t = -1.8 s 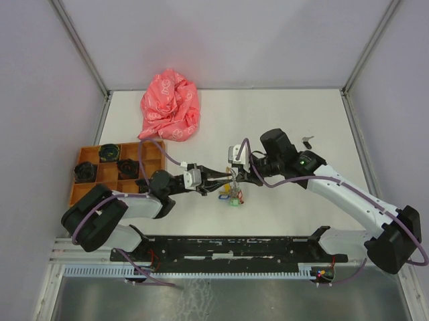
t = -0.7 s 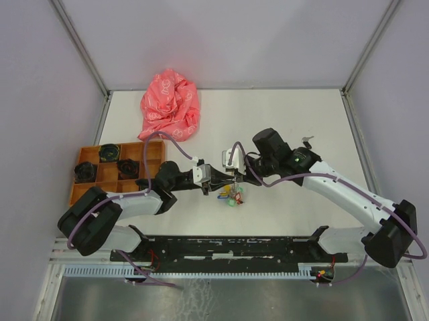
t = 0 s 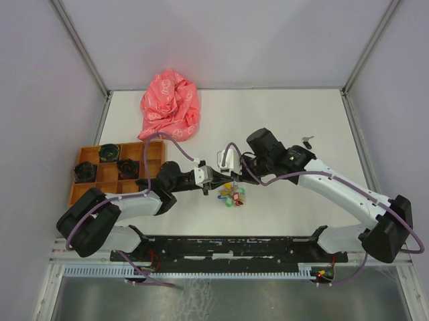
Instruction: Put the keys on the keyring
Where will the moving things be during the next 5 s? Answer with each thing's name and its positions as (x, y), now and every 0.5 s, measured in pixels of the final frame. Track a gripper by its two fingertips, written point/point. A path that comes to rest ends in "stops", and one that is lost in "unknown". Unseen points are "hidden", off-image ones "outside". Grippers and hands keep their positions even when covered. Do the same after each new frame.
keyring with colorful tagged keys: (233, 191) (231, 195) (230, 197) (230, 197) (228, 195) (227, 193) (223, 185) (219, 176) stops
key with black tag: (307, 142) (307, 142) (307, 142) (307, 142) (307, 142) (307, 142) (307, 142) (307, 142) (307, 142) (307, 143) (288, 159)
robot's left gripper: (233, 179)/(233, 179) (230, 183)/(230, 183) (230, 187)/(230, 187) (229, 187)/(229, 187) (226, 182)/(226, 182) (225, 183)/(225, 183) (221, 171)/(221, 171) (207, 160)/(207, 160) (207, 164)/(207, 164) stops
robot's right gripper: (236, 180)/(236, 177) (236, 178)/(236, 170) (233, 186)/(231, 179) (232, 183)/(232, 183) (234, 180)/(234, 180) (237, 170)/(241, 161) (255, 154)/(275, 144) (269, 144)/(290, 139) (297, 135)/(314, 138) (301, 141)/(311, 143) (297, 159)/(299, 159)

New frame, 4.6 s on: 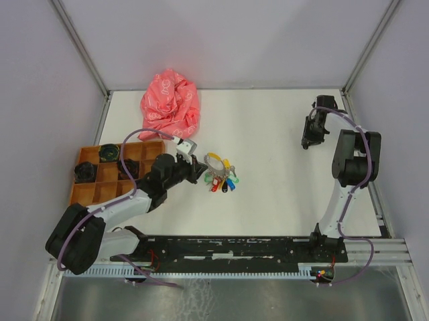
key with black tag: (306, 143) (281, 166) (259, 184) (259, 184) (257, 186) (254, 187) (252, 187) (252, 188) (251, 189) (256, 182) (270, 167)
robot's right gripper: (303, 144)/(308, 145) (288, 165)/(290, 166) (255, 184)/(262, 183) (250, 169)/(262, 166) (250, 183)/(261, 180) (248, 190)/(256, 188) (252, 178)/(256, 177) (251, 180)/(252, 179) (250, 182)/(252, 181) (259, 175)/(259, 175) (274, 160)/(274, 160)

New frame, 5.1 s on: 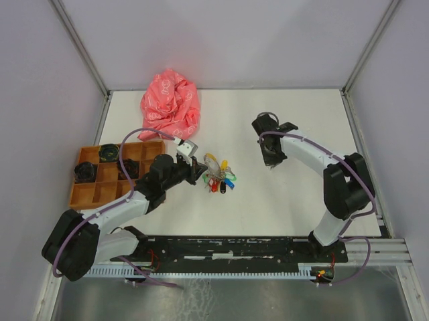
key with black tag: (271, 165) (259, 183) (259, 180) (259, 180) (256, 187) (254, 190) (254, 187) (256, 188) (257, 189) stops
robot's right gripper: (274, 165)/(274, 165) (260, 184)/(260, 184) (250, 177)/(262, 176) (258, 168)/(262, 167) (262, 182)/(264, 182) (257, 194)/(259, 194) (248, 175)/(250, 175) (261, 178)/(262, 178) (263, 187)/(268, 186) (255, 186)/(259, 184) (256, 187)/(258, 186)

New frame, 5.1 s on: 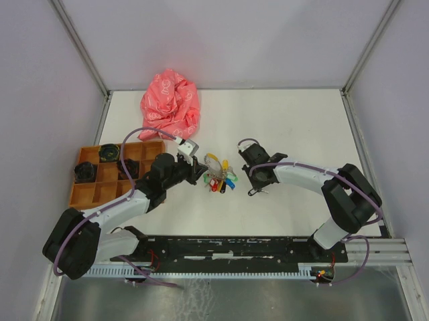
keyring with colorful tagged keys: (219, 173) (219, 173) (219, 173) (219, 173) (220, 176) (220, 182) (219, 186) stops
key with black tag: (257, 191) (257, 191) (257, 192) (257, 192) (252, 176) (243, 178) hidden hidden hidden hidden hidden
robot's left gripper: (207, 167)/(207, 167) (208, 168)/(208, 168) (208, 168)/(208, 168) (208, 168)/(208, 168) (212, 166)/(212, 166) (217, 171)/(217, 171) (216, 174)/(216, 174) (216, 177)/(216, 177) stops
robot's right gripper: (256, 186)/(258, 185) (258, 185)/(258, 184) (258, 186)/(259, 186) (258, 186)/(258, 186) (256, 174)/(256, 174) (244, 175)/(244, 175) (231, 177)/(231, 177) (224, 178)/(224, 178) stops

